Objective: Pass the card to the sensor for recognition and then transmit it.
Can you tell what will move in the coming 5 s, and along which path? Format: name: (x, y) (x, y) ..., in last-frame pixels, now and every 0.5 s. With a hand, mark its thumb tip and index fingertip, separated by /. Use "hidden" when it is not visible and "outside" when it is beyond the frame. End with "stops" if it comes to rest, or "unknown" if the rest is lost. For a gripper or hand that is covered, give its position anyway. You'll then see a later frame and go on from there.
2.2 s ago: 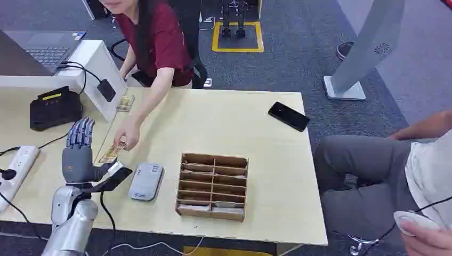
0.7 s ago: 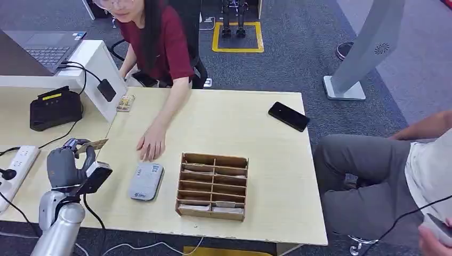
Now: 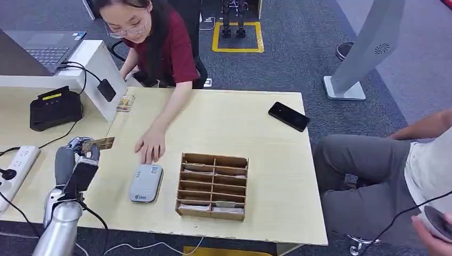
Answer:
gold printed card: (98, 144) (114, 153) (120, 168) (125, 182) (131, 197) (134, 187) (133, 177) (128, 172) (127, 174) (128, 177) (133, 177)
robot hand: (95, 146)/(88, 139) (109, 152)/(101, 146) (114, 167)/(108, 160) (120, 182)/(115, 173) (125, 197)/(121, 187) (128, 186)/(123, 177) (127, 177)/(121, 168) (123, 173)/(117, 164) (123, 175)/(116, 166) (124, 178)/(118, 170) (131, 178)/(126, 169)
operator's hand: (446, 216)/(413, 218) (439, 219)/(408, 220) (431, 212)/(401, 214) (424, 205)/(395, 208) (417, 199)/(388, 202) (411, 200)/(384, 205) (406, 202)/(381, 209) (405, 201)/(381, 210) (402, 196)/(380, 205) (395, 194)/(375, 203) (392, 190)/(373, 199)

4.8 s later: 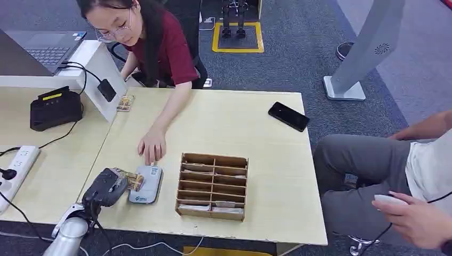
gold printed card: (129, 179) (138, 174) (141, 173) (114, 137) (88, 111) (76, 100) (72, 96) (80, 85) (117, 97) (126, 102) (126, 102)
robot hand: (125, 180)/(119, 172) (139, 177)/(137, 165) (142, 175)/(141, 165) (111, 140)/(102, 137) (85, 115)/(73, 115) (75, 104)/(65, 99) (72, 99)/(64, 90) (93, 105)/(66, 82) (107, 112)/(65, 79) (135, 136)/(109, 103) (168, 164)/(164, 132)
woman's right-side hand: (139, 153)/(147, 164) (140, 153)/(147, 165) (141, 153)/(148, 165) (141, 152)/(148, 165) (142, 136)/(144, 148) (108, 110)/(107, 112) (85, 94)/(81, 89) (93, 87)/(91, 82) (123, 96)/(125, 98) (129, 99)/(131, 104) (128, 100)/(129, 106)
operator's hand: (391, 193)/(373, 202) (395, 186)/(374, 195) (427, 194)/(400, 200) (433, 185)/(406, 190) (410, 178)/(392, 185) (407, 177)/(386, 180) (411, 177)/(386, 177) (419, 178)/(387, 178) (442, 154)/(434, 169) (445, 145)/(438, 158) (442, 141)/(429, 147)

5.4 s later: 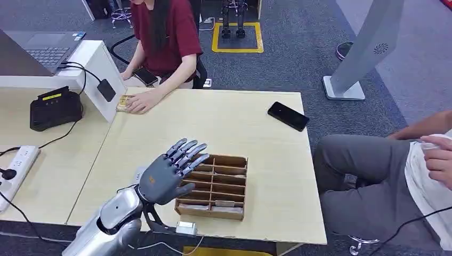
robot hand: (194, 186)/(208, 156) (196, 176)/(211, 143) (196, 173)/(211, 140) (196, 174)/(211, 140) (196, 174)/(211, 140) (196, 174)/(211, 140) (192, 188)/(206, 148) (187, 193)/(201, 150) (186, 194)/(200, 151) (188, 193)/(202, 150) (189, 192)/(203, 149)
woman's right-side hand: (128, 101)/(127, 108) (127, 101)/(126, 108) (127, 101)/(124, 106) (128, 95)/(126, 104) stops
woman's left-side hand: (130, 75)/(124, 80) (147, 82)/(140, 86) outside outside outside outside outside outside outside outside outside
operator's hand: (439, 139)/(422, 138) (443, 142)/(427, 141) (448, 141)/(434, 141) (448, 139)/(434, 139) (446, 140)/(430, 139) (444, 140)/(428, 139) (444, 140)/(428, 139) (446, 139)/(431, 137) (444, 137)/(428, 135) (436, 140)/(418, 139) (429, 143)/(409, 143)

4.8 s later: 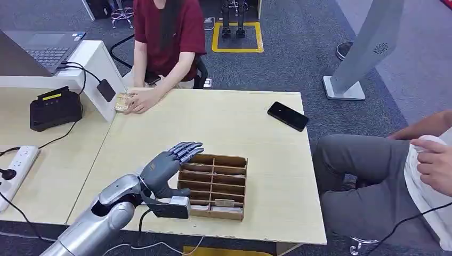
robot hand: (189, 192)/(203, 149) (189, 190)/(203, 148) (188, 185)/(201, 144) (185, 181)/(196, 141) (182, 179)/(191, 136) (174, 170)/(181, 126) (178, 174)/(185, 130) (181, 179)/(189, 135) (184, 181)/(194, 138) (187, 179)/(196, 136) (190, 178)/(198, 137)
operator's hand: (431, 142)/(411, 142) (427, 144)/(407, 145) (429, 144)/(409, 145) (437, 140)/(420, 141) (449, 135)/(439, 135) (448, 139)/(434, 139) (443, 139)/(428, 139) (438, 138)/(421, 138) (434, 137)/(415, 138) (438, 134)/(420, 135) (441, 133)/(425, 133)

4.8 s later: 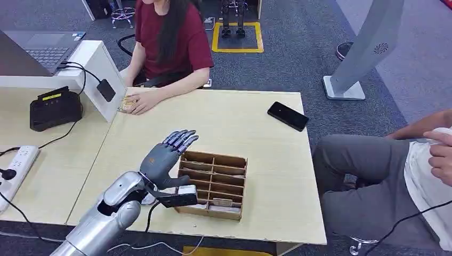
gold printed card: hidden hidden hidden hidden hidden hidden hidden (187, 167) (149, 116) (101, 52) (92, 62)
robot hand: (189, 178)/(198, 136) (190, 179)/(198, 137) (190, 180)/(198, 137) (192, 180)/(201, 138) (194, 180)/(204, 138) (195, 177)/(203, 142) (195, 171)/(199, 148) (196, 165)/(196, 154) (150, 109)/(147, 100) (94, 40)/(88, 31) (96, 56)/(91, 46)
woman's right-side hand: (130, 98)/(127, 108) (129, 97)/(125, 107) (124, 100)/(123, 107) (123, 99)/(121, 107) (122, 99)/(119, 106) (121, 98)/(118, 105) (119, 98)/(117, 104) (116, 97)/(115, 103) (121, 94)/(123, 105) (129, 91)/(132, 106) (120, 76)/(119, 97)
operator's hand: (441, 133)/(424, 134) (441, 133)/(425, 133) (441, 132)/(424, 132) (440, 134)/(422, 135) (438, 136)/(421, 137) (440, 136)/(423, 137) (444, 135)/(428, 136) (447, 135)/(433, 135) outside outside (401, 153)/(377, 160)

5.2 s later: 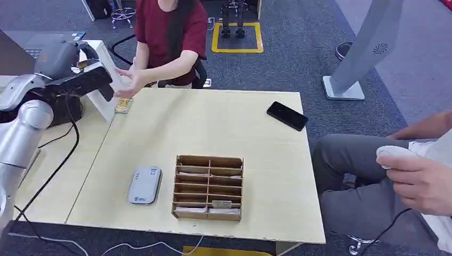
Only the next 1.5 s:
gold printed card: (88, 66) (112, 92) (124, 100) (121, 105)
robot hand: (97, 62)/(93, 52) (118, 89)/(117, 80) (128, 100)/(120, 76) (111, 125)/(94, 93)
woman's right-side hand: (117, 70)/(114, 93) (123, 86)/(121, 98) (129, 94)/(128, 103) (124, 99)/(121, 107)
operator's hand: (401, 153)/(377, 160) (397, 155)/(373, 159) (431, 212)/(409, 224) outside

